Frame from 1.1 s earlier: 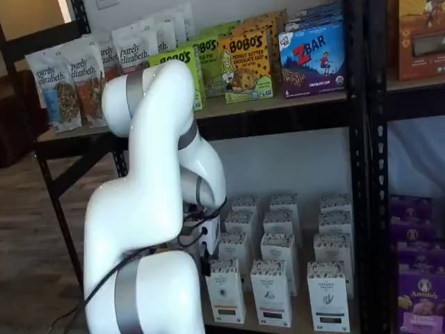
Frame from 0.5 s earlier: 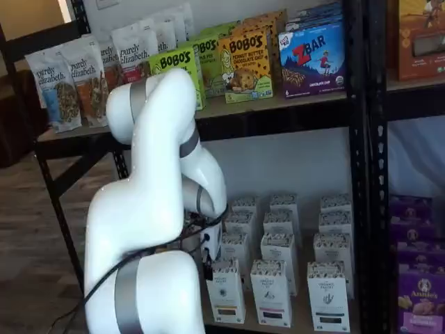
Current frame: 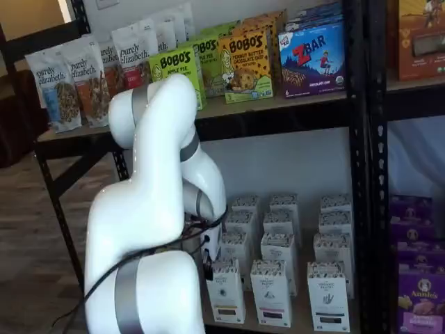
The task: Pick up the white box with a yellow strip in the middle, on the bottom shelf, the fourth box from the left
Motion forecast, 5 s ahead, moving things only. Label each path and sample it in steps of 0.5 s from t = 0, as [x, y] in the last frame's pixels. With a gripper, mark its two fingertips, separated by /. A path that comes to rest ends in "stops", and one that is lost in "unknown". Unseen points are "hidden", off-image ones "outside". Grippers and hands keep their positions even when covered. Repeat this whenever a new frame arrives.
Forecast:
gripper: [209, 272]/[216, 251] [211, 271]/[218, 250] [215, 270]/[222, 249] [220, 271]/[226, 250] [221, 273]/[226, 253] [221, 276]/[227, 256] [223, 281]/[229, 260] [223, 282]/[228, 263] [223, 280]/[228, 263] [224, 278]/[227, 265] [223, 277]/[226, 267]

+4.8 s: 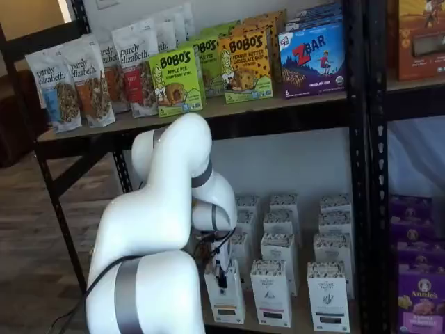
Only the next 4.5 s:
white box with yellow strip: [225, 291] [225, 292] [222, 295] [219, 298] [216, 296] [214, 294] [211, 292] [208, 289] [206, 278] [204, 272]
gripper: [223, 278]/[226, 266] [223, 278]/[226, 267] [220, 281]/[223, 270] [217, 283]/[220, 272] [213, 281]/[217, 269] [207, 280]/[211, 268] [203, 276]/[207, 264] [202, 272]/[206, 259] [198, 261]/[203, 248] [197, 251]/[202, 238]

